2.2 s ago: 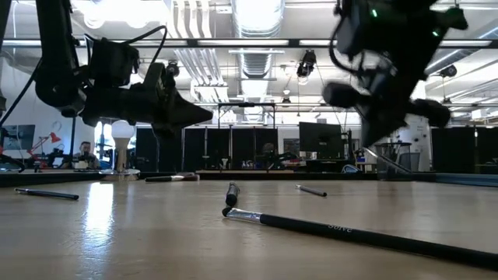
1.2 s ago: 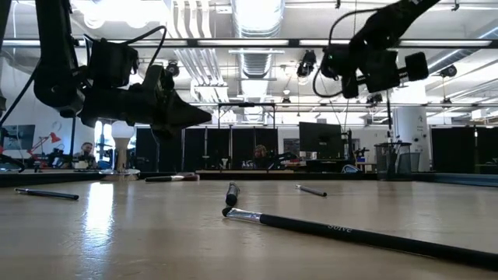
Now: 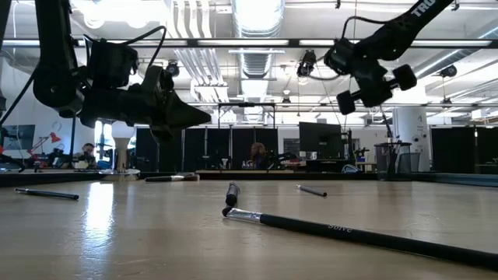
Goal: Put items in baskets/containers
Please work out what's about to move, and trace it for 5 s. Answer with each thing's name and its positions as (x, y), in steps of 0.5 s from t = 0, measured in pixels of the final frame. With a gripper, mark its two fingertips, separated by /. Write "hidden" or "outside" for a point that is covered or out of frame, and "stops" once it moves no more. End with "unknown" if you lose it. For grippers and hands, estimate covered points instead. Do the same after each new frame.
slim black makeup brush: (385, 121) (387, 130) (387, 137) (387, 144) (388, 150) (389, 154) stops
robot's left gripper: (209, 119)/(209, 119) (209, 119)/(209, 119) (208, 120)/(208, 120) (208, 120)/(208, 120) (208, 120)/(208, 120) (208, 120)/(208, 120) (208, 120)/(208, 120) (208, 123)/(208, 123) (212, 134)/(212, 134) (213, 156)/(216, 154) (222, 167)/(238, 158)
robot's right gripper: (378, 103)/(378, 103) (382, 108)/(382, 108) (384, 116)/(384, 116) (383, 121)/(383, 121) (382, 124)/(382, 124) (383, 128)/(383, 128) (374, 129)/(380, 128) (355, 105)/(355, 105) (337, 110)/(337, 110) (346, 121)/(346, 121) (345, 119)/(345, 119)

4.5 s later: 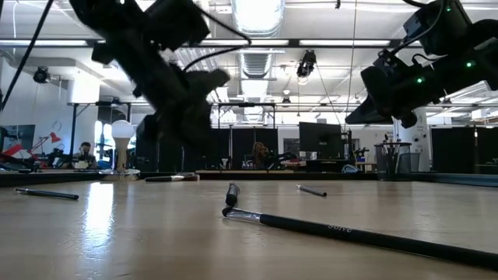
thick black makeup brush: (233, 194) (233, 194) (232, 194) (232, 176) (229, 128) (233, 108) (237, 101) (237, 100) (272, 99) (337, 101) (378, 123)
robot's left gripper: (213, 156)/(216, 154) (222, 167)/(238, 158) (225, 188)/(240, 183) (234, 174)/(234, 174) (233, 109)/(233, 109) (239, 86)/(239, 86) (244, 73)/(244, 73) (244, 71)/(244, 71) (230, 84)/(231, 80) (214, 88)/(215, 85) (214, 89)/(214, 86)
robot's right gripper: (346, 121)/(346, 121) (345, 119)/(345, 119) (346, 121)/(346, 121) (346, 121)/(346, 121) (335, 126)/(335, 126) (280, 103)/(281, 107) (239, 86)/(244, 101) (232, 87)/(234, 91) (258, 95)/(259, 97) (341, 88)/(343, 88) (376, 112)/(378, 112)

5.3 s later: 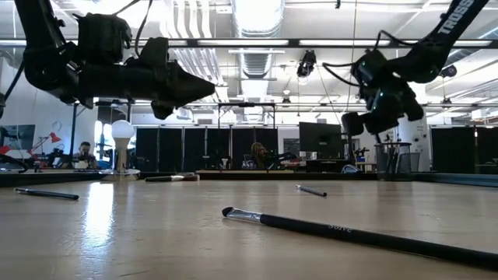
thick black makeup brush: (382, 148) (392, 158) stops
thin black makeup brush: hidden hidden hidden hidden hidden hidden hidden hidden (54, 166) (96, 148) (146, 132)
robot's left gripper: (213, 91)/(214, 88) (213, 92)/(214, 89) (210, 114)/(210, 114) (159, 105)/(159, 105) outside outside outside outside outside (52, 160)/(52, 160) (142, 121)/(142, 121)
robot's right gripper: (374, 133)/(376, 133) (374, 131)/(384, 129) (353, 116)/(354, 116) (344, 102)/(344, 102) (345, 104)/(346, 104) (345, 104)/(345, 104) (345, 104)/(345, 104) (345, 104)/(345, 104) (343, 102)/(343, 102) (322, 95)/(322, 96) (279, 91)/(274, 94)

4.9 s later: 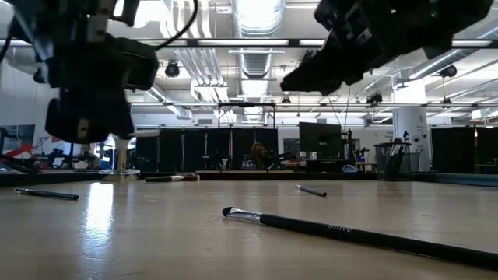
thin black makeup brush: (128, 134) (216, 123) (222, 124) (249, 125) (310, 109) (358, 106) (371, 124) (384, 147) (388, 157) stops
robot's left gripper: (126, 130)/(126, 129) (180, 111)/(180, 110) (185, 108)/(185, 108) (190, 107)/(191, 105) (207, 94)/(207, 87) (201, 97)/(201, 91) (201, 98)/(201, 92) (199, 102)/(199, 96) (200, 105)/(200, 100) (200, 96)/(200, 95) (187, 113)/(181, 109)
robot's right gripper: (284, 84)/(281, 88) (248, 118)/(243, 114) (219, 129)/(216, 123) (228, 126)/(228, 125) (289, 103)/(289, 103) (362, 91)/(363, 91) (373, 109)/(373, 109) (372, 133)/(374, 133) (373, 128)/(380, 127) (352, 117)/(352, 117) (349, 109)/(349, 109)

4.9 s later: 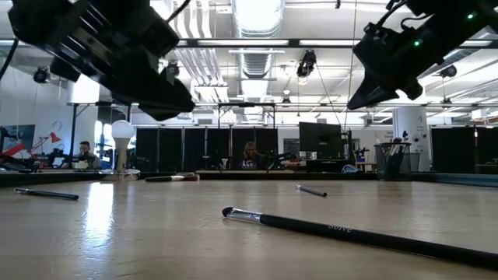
black Solve makeup brush: (362, 237) (362, 237) (358, 233) (340, 204) (321, 155) (318, 130) (330, 126) (343, 121) (364, 113) (321, 88) (368, 100)
robot's left gripper: (189, 107)/(187, 105) (220, 168)/(209, 161) (230, 209)/(220, 207) (212, 250)/(211, 251) (230, 142)/(230, 142) (241, 117)/(241, 117) (243, 115)/(243, 115) (250, 109)/(251, 108) (226, 67)/(225, 57) (210, 77)/(209, 73) (218, 84)/(218, 83)
robot's right gripper: (349, 108)/(349, 108) (352, 108)/(352, 108) (354, 106)/(354, 106) (353, 105)/(353, 105) (344, 64)/(344, 65) (312, 87)/(308, 90) (294, 124)/(293, 123) (294, 126)/(293, 125) (327, 117)/(326, 117) (303, 79)/(303, 79) (356, 90)/(357, 90)

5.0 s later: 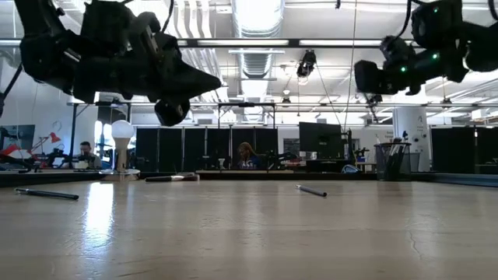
black Solve makeup brush: (368, 100) (375, 119) (383, 138) (390, 157) stops
small-tipped black makeup brush: (47, 194) (47, 194) (47, 194) (47, 194) (47, 194) (47, 194) (47, 194) (47, 194) (47, 194) (115, 156) (184, 118)
robot's left gripper: (218, 84)/(218, 83) (219, 91)/(219, 90) (212, 100)/(212, 99) (212, 100)/(212, 99) (208, 103)/(208, 102) (179, 144)/(178, 141) (52, 158)/(37, 155) (21, 179)/(9, 181) (11, 195)/outside (24, 177)/(24, 177) (140, 115)/(140, 115)
robot's right gripper: (356, 90)/(357, 90) (371, 106)/(372, 106) (371, 126)/(373, 126) (372, 130)/(376, 130) (358, 112)/(358, 112) (338, 102)/(339, 102) (332, 109)/(332, 109) (330, 108)/(330, 108) (327, 106)/(327, 106) (316, 101)/(316, 101) (274, 91)/(275, 92)

